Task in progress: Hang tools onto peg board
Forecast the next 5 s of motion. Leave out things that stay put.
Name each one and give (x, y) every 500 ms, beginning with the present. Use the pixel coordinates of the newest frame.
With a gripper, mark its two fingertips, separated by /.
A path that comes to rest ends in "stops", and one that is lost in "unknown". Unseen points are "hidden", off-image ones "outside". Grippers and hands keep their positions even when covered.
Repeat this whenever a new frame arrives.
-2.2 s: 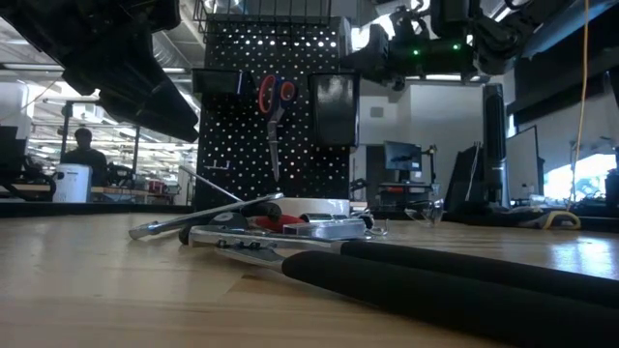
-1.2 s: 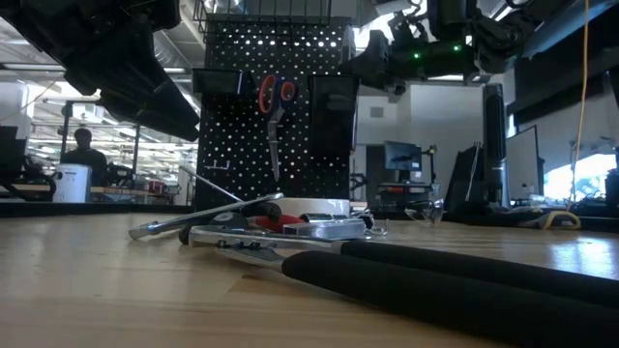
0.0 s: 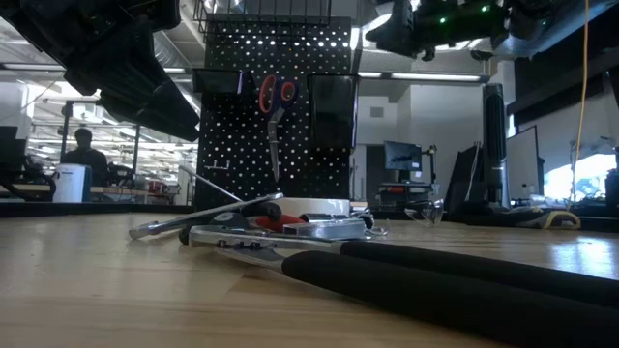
robot's left gripper: (197, 136)/(196, 124) (199, 135)/(199, 122) (200, 137)/(201, 124) (205, 146)/(210, 136) (205, 171)/(209, 155) (195, 178)/(197, 166) (187, 177)/(185, 163) (136, 159)/(123, 135) (96, 176)/(70, 144) (59, 190)/(24, 155) (61, 190)/(28, 155)
robot's right gripper: (364, 34)/(376, 44) (402, 4)/(392, 30) (435, 99)/(415, 112) (416, 161)/(402, 157) (411, 154)/(397, 151) (411, 154)/(397, 151) (413, 152)/(399, 153) (454, 41)/(419, 88) (460, 132)/(410, 159) (460, 248)/(428, 234) (433, 256)/(427, 245)

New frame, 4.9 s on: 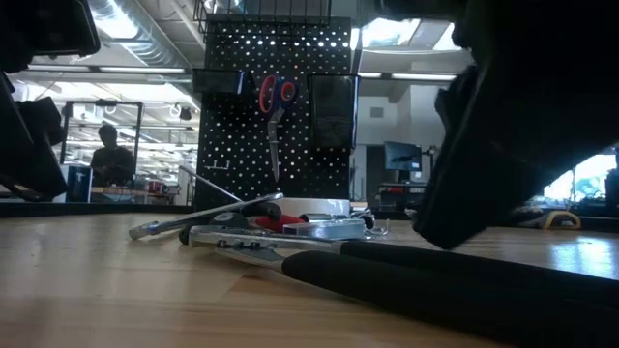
black-handled pliers: (426, 276) (427, 276) (418, 267) (410, 259) (416, 193) (430, 180) (426, 77) (369, 105) (366, 97) (353, 74) (338, 83)
robot's left gripper: (61, 190)/(28, 155) (61, 192)/(28, 158) (62, 191)/(29, 158) (62, 191)/(29, 158) (76, 173)/(40, 136) (208, 41)/outside (279, 22)/(274, 3) (295, 68)/(294, 73) (298, 101)/(295, 124) (305, 92)/(304, 112) (309, 86)/(311, 104)
robot's right gripper: (430, 248)/(422, 238) (436, 258)/(430, 249) (433, 316)/(429, 299) (432, 297)/(430, 292) (443, 195)/(440, 195) (455, 178)/(451, 177) (437, 86)/(435, 88) (393, 106)/(392, 106) (392, 87)/(392, 88) (372, 69)/(372, 71) (361, 85)/(362, 87)

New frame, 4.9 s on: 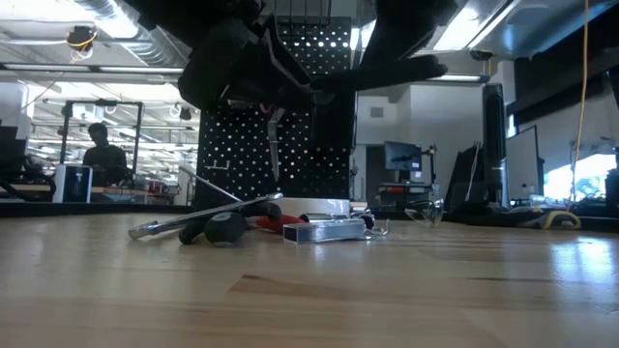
black-handled pliers: (339, 82) (335, 84) (330, 109) (322, 95) (296, 47) (280, 2) (305, 4) hidden hidden hidden (313, 2)
robot's left gripper: (310, 85)/(312, 103) (308, 91)/(310, 102) (310, 95)/(310, 95) (305, 66)/(305, 66) (260, 14)/(260, 14) outside outside outside outside outside outside
robot's right gripper: (360, 85)/(361, 86) (359, 83)/(360, 85) (346, 68)/(347, 75) (450, 35)/(439, 43) (493, 75)/(484, 80) (400, 4)/(395, 25) outside/(367, 1) outside outside outside outside

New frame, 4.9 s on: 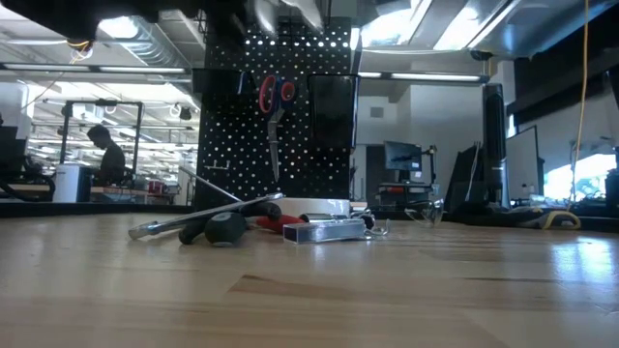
black-handled pliers: (298, 2) (374, 3) (400, 2) (400, 2) (401, 3) (401, 5) (401, 7) (394, 8) (365, 4) (344, 8) (341, 37)
robot's left gripper: outside outside outside outside outside outside outside (379, 28)/(379, 15) (256, 90)/(255, 77) (225, 97)/(226, 89) (225, 97)/(226, 90)
robot's right gripper: outside outside outside outside outside outside outside outside outside outside (333, 6)/(337, 7)

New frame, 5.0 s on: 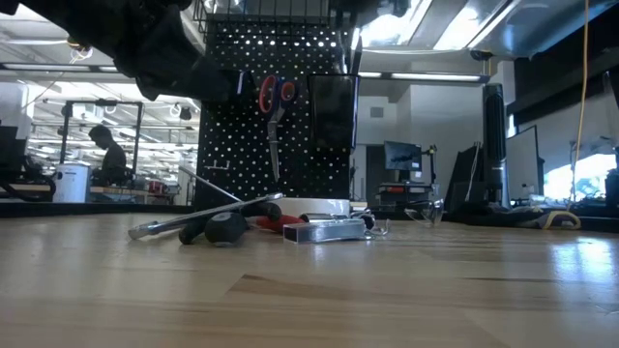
black-handled pliers: (341, 37) (342, 60) (341, 83) (342, 92) stops
robot's left gripper: (225, 97)/(226, 90) (225, 98)/(226, 90) (225, 98)/(226, 90) (225, 98)/(226, 90) (225, 98)/(226, 90) (224, 98)/(225, 89) (223, 97)/(224, 88) (222, 100)/(223, 92) (220, 110)/(220, 101) (203, 132)/(202, 125) (162, 165)/(156, 158)
robot's right gripper: (333, 6)/(337, 7) (336, 31)/(341, 32) (335, 49)/(340, 50) (333, 50)/(346, 53) (333, 31)/(346, 35) outside outside (474, 52)/(459, 64) (434, 143)/(418, 142) (341, 190)/(337, 181) (343, 213)/(338, 201)

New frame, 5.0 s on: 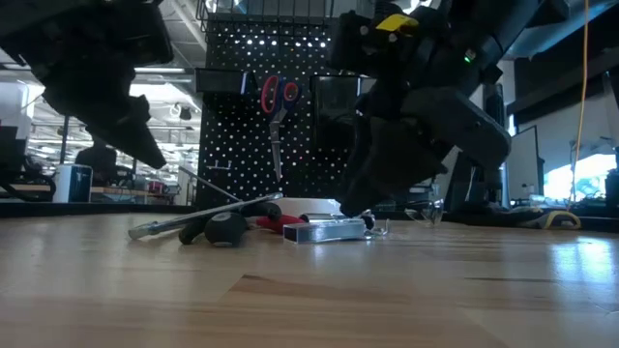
silver wrench: (205, 215) (205, 215) (213, 211) (215, 211) (213, 212) (211, 213) (210, 214) (203, 215) (202, 215) (195, 183) (176, 71)
steel tool with round black handle: (189, 227) (189, 227) (191, 227) (192, 227) (192, 227) (193, 228) (195, 228) (190, 228) (189, 228) (184, 216) (162, 174)
robot's left gripper: (162, 165)/(156, 158) (181, 163)/(177, 154) (151, 224)/(147, 225) (178, 191)/(178, 191) (186, 210)/(185, 212) (190, 213)/(188, 214) (193, 206)/(192, 204) (179, 235)/(178, 235) (178, 235)/(177, 236) (170, 200)/(168, 199) (153, 100)/(149, 95)
robot's right gripper: (343, 213)/(338, 201) (390, 230)/(380, 216) (363, 214)/(358, 203) (362, 214)/(358, 203) (360, 213)/(356, 203) (360, 213)/(356, 203) (360, 213)/(356, 203) (359, 213)/(356, 202) (359, 213)/(356, 203) (376, 216)/(370, 204) (351, 144)/(347, 138)

